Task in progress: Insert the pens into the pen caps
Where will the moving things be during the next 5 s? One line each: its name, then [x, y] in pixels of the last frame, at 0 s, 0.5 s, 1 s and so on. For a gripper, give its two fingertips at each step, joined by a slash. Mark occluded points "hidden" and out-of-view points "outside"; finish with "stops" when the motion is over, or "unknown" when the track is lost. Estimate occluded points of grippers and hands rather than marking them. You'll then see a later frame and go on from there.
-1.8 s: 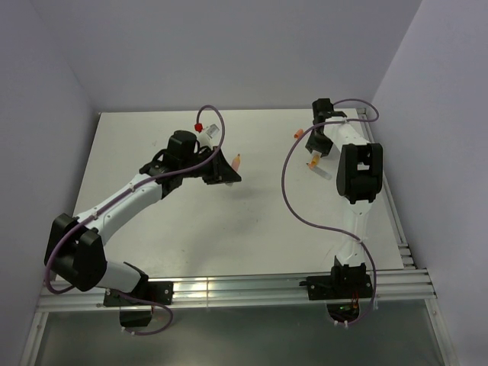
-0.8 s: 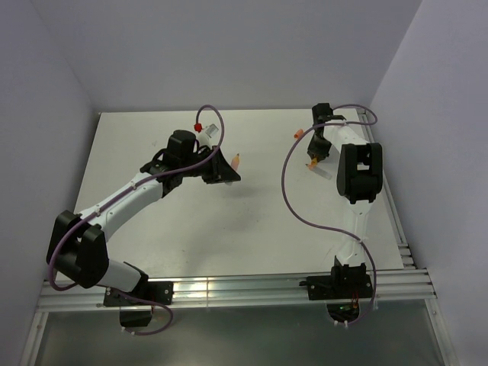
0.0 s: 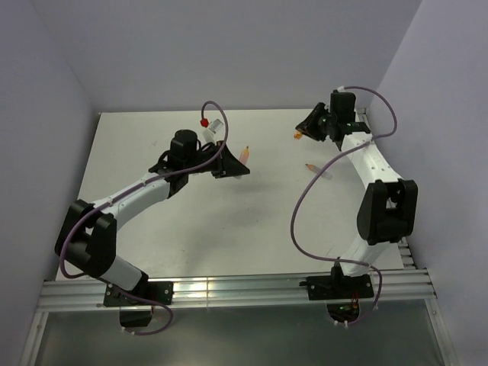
peach highlighter pen: [242, 163] [247, 160] [245, 154] [245, 151] [245, 149] [245, 148] [242, 145] [240, 143] [237, 144] stops
yellow-orange pen cap: [298, 133] [265, 121] [259, 114] [254, 115] [251, 118] [247, 121] [245, 122] [242, 123] [239, 124] [234, 125] [235, 127]
robot's left gripper: [248, 171]/[249, 171] [254, 169]/[254, 169] [253, 161]/[253, 161] [253, 160]/[253, 159] [254, 157]/[253, 157] [254, 156]/[254, 156] [251, 153]/[250, 152] [250, 152]/[249, 152] [246, 153]/[245, 154] stops
robot's right gripper: [297, 128]/[301, 130] [262, 115]/[264, 117] [256, 107]/[257, 108] [253, 111]/[253, 112] [246, 115]/[247, 116] [244, 116]/[245, 117] [241, 118]/[242, 119] [238, 118]/[239, 119] [235, 121]/[235, 120] [231, 122]/[231, 120] [231, 125]/[231, 122]

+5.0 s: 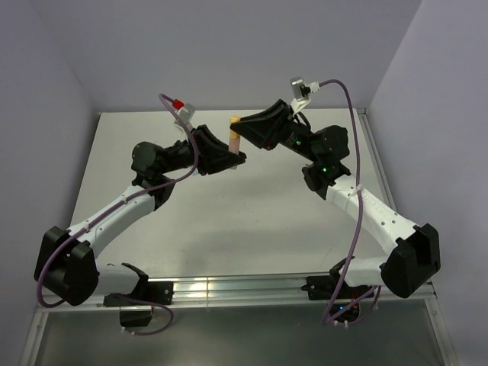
peach highlighter pen: [234, 146] [235, 146] [235, 143] [234, 140] [234, 139] [244, 145] [252, 152] [253, 152] [253, 153] [252, 153] [249, 152]
yellow-orange pen cap: [235, 127] [236, 127] [236, 124] [236, 121] [235, 119] [247, 126] [255, 134] [255, 135] [255, 135] [253, 135] [250, 134]
robot's left gripper: [245, 155]/[244, 157] [245, 154]/[245, 156] [245, 149]/[245, 151] [245, 147]/[245, 149] [243, 145]/[243, 147] [254, 153]/[254, 155] [261, 160]/[262, 162] stops
robot's right gripper: [231, 125]/[231, 122] [228, 131]/[228, 128] [224, 141]/[225, 135] [226, 145]/[231, 135] [239, 135]/[246, 126] [252, 124]/[258, 115] [252, 120]/[258, 111] [248, 124]/[253, 116] [244, 127]/[247, 122] [242, 128]/[244, 126] [237, 127]/[239, 125]

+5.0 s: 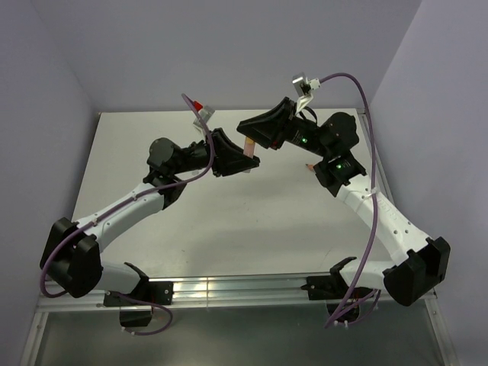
peach highlighter pen: [249, 152] [249, 150] [248, 149] [246, 149] [246, 148] [243, 134] [240, 129] [235, 148] [248, 156] [259, 162] [262, 162]
yellow-orange pen cap: [250, 133] [249, 132] [249, 130] [248, 131] [248, 130] [243, 116] [238, 114] [232, 137] [251, 147] [264, 153] [268, 156]
robot's left gripper: [259, 160]/[258, 162] [258, 159]/[258, 161] [258, 157]/[258, 160] [256, 158]/[256, 160] [255, 156]/[255, 159] [254, 150]/[255, 152] [245, 129]/[247, 128] [237, 152]/[239, 150] [232, 155]/[237, 151] [234, 150]/[239, 148] [268, 160]/[273, 160]
robot's right gripper: [238, 127]/[239, 124] [236, 127]/[237, 124] [234, 127]/[235, 123] [233, 129]/[234, 125] [232, 127]/[233, 123] [241, 103]/[258, 96] [295, 85]/[318, 89] [294, 106]/[299, 108] [290, 115]/[291, 116] [307, 125]/[312, 128] [316, 134]/[322, 138]

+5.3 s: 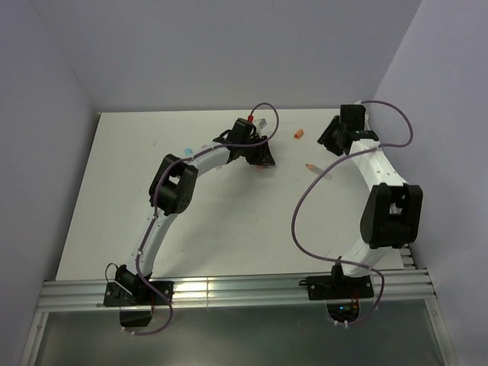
peach highlighter pen: [262, 161] [260, 159] [253, 157] [245, 156] [240, 155] stops
gray highlighter pen with orange tip: [319, 172] [319, 172] [319, 172] [319, 172] [316, 173] [312, 174] [311, 174] [311, 174] [311, 174] [311, 174] [309, 171]
robot's left gripper: [269, 165]/[274, 164] [265, 161]/[271, 161] [256, 157]/[262, 156] [246, 155]/[251, 154] [247, 144]/[252, 143] [247, 140]/[252, 139] [248, 142]/[253, 141] [248, 142]/[254, 141] [249, 142]/[255, 141] stops
robot's right gripper: [320, 141]/[328, 147] [323, 151]/[331, 157] [327, 158]/[335, 163] [325, 164]/[331, 168] [319, 175]/[325, 179] [317, 175]/[323, 179] [316, 164]/[323, 169] [313, 166]/[321, 171] [310, 168]/[319, 173] stops

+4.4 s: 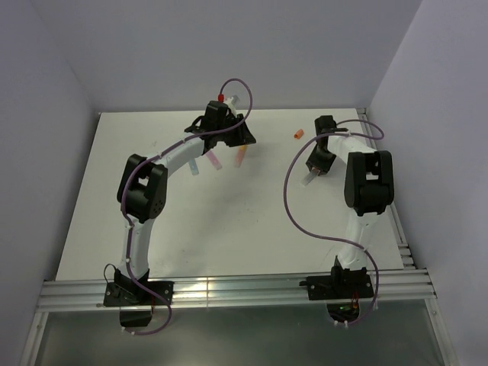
gray highlighter pen with orange tip: [312, 175] [310, 171] [299, 163] [275, 148] [262, 143] [255, 146] [253, 148] [253, 147] [253, 146] [245, 149] [235, 154]
robot's left gripper: [250, 143]/[255, 141] [250, 143]/[256, 142] [250, 157]/[255, 154] [254, 158]/[259, 156] [256, 160]/[260, 158] [256, 158]/[260, 156] [257, 157]/[258, 157] [257, 157]/[258, 156] [256, 152]/[257, 152] [251, 159]/[253, 158] [237, 161]/[239, 160]
robot's right gripper: [312, 170]/[319, 174] [312, 171]/[316, 173] [305, 157]/[309, 159] [270, 138]/[274, 140] [261, 136]/[266, 138] [254, 140]/[259, 142] [251, 143]/[256, 144] [252, 143]/[256, 144] [253, 137]/[258, 139] [275, 121]/[286, 125] [291, 122]/[305, 129]

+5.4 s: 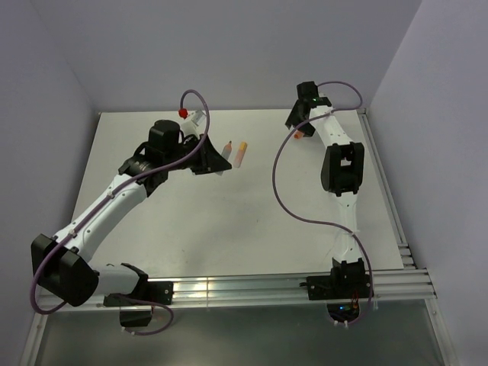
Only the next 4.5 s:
robot's right gripper: [291, 129]/[304, 135] [292, 126]/[304, 132] [295, 127]/[305, 133] [297, 133]/[307, 138] [299, 131]/[305, 135] [301, 132]/[305, 134] [304, 143]/[304, 143] [299, 153]/[301, 154] [291, 131]/[299, 137] [290, 136]/[299, 142]

